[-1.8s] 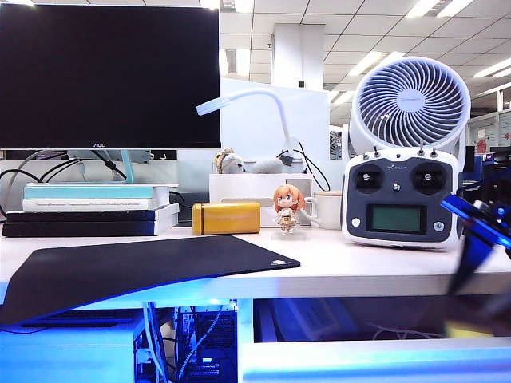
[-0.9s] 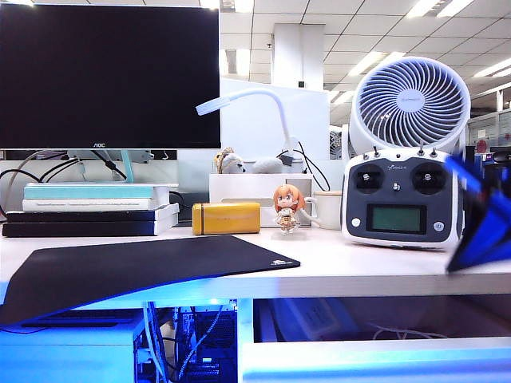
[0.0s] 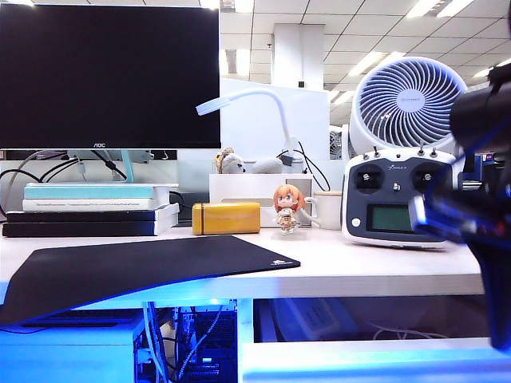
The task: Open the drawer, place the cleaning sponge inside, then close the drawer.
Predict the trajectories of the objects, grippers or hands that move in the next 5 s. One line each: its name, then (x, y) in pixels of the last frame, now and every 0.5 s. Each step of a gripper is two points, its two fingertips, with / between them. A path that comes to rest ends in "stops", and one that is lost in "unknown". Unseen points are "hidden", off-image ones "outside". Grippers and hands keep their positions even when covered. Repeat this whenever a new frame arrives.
white desk drawer: (378, 349) (378, 349) (377, 346) (377, 344) (376, 342) stops
robot's right gripper: (493, 338)/(495, 339) (494, 371)/(496, 371) (461, 355)/(463, 355) (453, 354)/(454, 354) (430, 334)/(431, 334) (423, 338)/(424, 338) (416, 323)/(417, 323) (420, 323)/(421, 323) (426, 278)/(428, 278) (420, 125)/(422, 126) outside

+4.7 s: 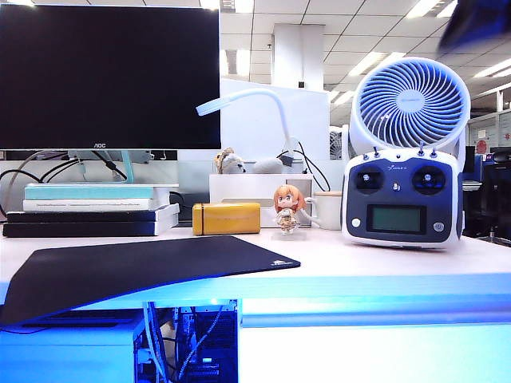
robot's left gripper: outside outside outside outside (10, 10)/(10, 10) outside outside stops
robot's right gripper: (440, 45)/(441, 46) outside outside outside outside outside outside outside outside outside outside

